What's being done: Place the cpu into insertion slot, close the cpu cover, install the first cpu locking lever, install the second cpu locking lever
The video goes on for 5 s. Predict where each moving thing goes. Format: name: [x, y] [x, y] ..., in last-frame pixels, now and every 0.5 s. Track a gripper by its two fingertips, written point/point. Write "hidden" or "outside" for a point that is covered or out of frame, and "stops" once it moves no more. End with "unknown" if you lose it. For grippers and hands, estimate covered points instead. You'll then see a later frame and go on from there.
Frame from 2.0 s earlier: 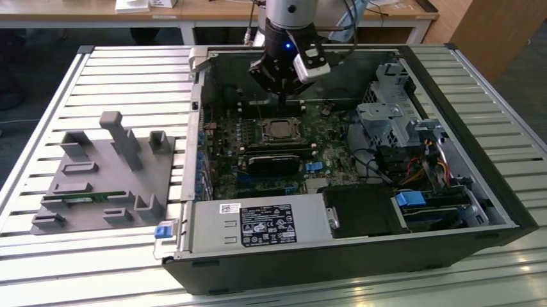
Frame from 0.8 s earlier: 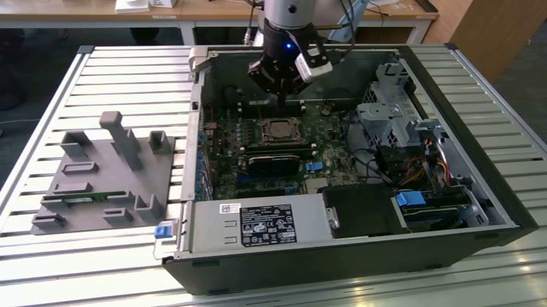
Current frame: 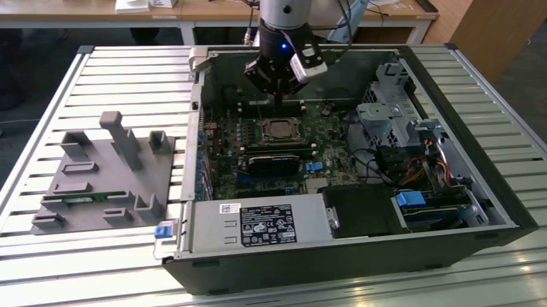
gripper: [277, 113]/[277, 113] [277, 113]/[277, 113] [275, 114]/[274, 114] [270, 112]/[269, 112] [267, 111]/[267, 111] [263, 112]/[262, 112] [259, 112]/[259, 112] [256, 112]/[256, 112] [253, 112]/[253, 112] stops

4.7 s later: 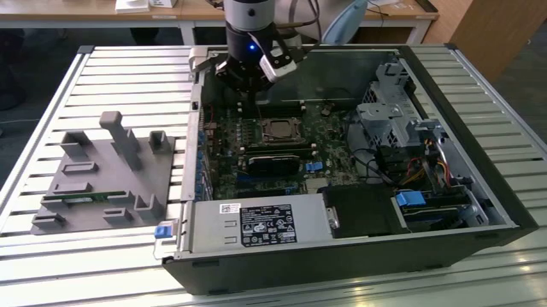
metal cpu locking lever: [259, 111] [259, 111] [260, 110] [260, 110] [261, 110] [261, 109] [263, 109] [270, 112] [275, 113] stops
gripper: [252, 110]/[251, 110] [251, 108]/[251, 108] [251, 107]/[251, 107] [253, 107]/[253, 107] [256, 107]/[255, 107] [257, 107]/[257, 107] [260, 106]/[259, 106] [261, 107]/[261, 107] stops

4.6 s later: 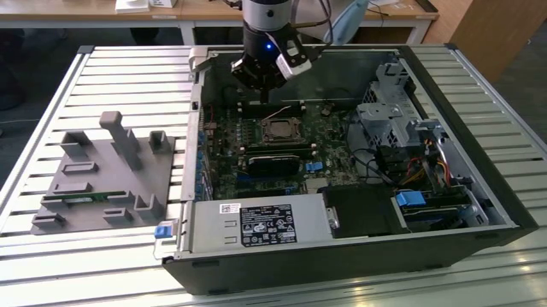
gripper: [264, 106]/[264, 106] [265, 107]/[265, 107] [269, 109]/[268, 109] [270, 110]/[269, 110] [271, 111]/[270, 111] [272, 111]/[272, 111] [274, 112]/[273, 112] [275, 113]/[274, 113] [276, 112]/[275, 112] [280, 114]/[280, 114] [284, 112]/[284, 112]

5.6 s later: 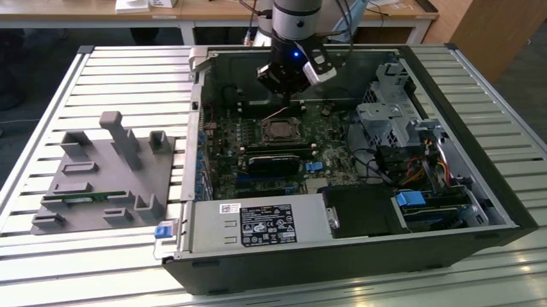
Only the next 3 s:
gripper: [285, 109]/[284, 109] [285, 103]/[285, 103] [286, 86]/[286, 86] [287, 76]/[287, 76] stops

